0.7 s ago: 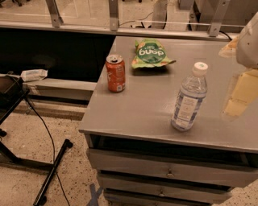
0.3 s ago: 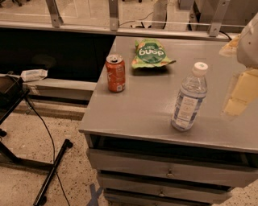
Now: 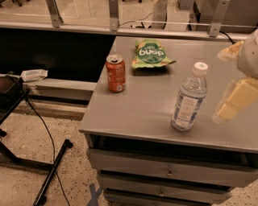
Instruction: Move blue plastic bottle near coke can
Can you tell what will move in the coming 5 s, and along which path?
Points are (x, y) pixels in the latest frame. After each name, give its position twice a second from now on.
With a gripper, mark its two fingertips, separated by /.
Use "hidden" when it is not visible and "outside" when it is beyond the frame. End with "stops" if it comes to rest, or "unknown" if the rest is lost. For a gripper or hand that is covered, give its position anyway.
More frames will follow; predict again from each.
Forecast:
clear plastic water bottle: (189, 99) (189, 99) (189, 98) (187, 96) (186, 95) (182, 91) (165, 76) (150, 65) (146, 64) (146, 63) (145, 62)
robot gripper: (215, 121)/(218, 56) (205, 119)/(212, 61) (196, 115)/(205, 66) (187, 109)/(196, 70) (179, 104)/(188, 75) (173, 98)/(183, 72) (157, 83)/(165, 59) (142, 71)/(151, 48) (137, 70)/(148, 47) (138, 72)/(147, 46) (139, 78)/(147, 42)

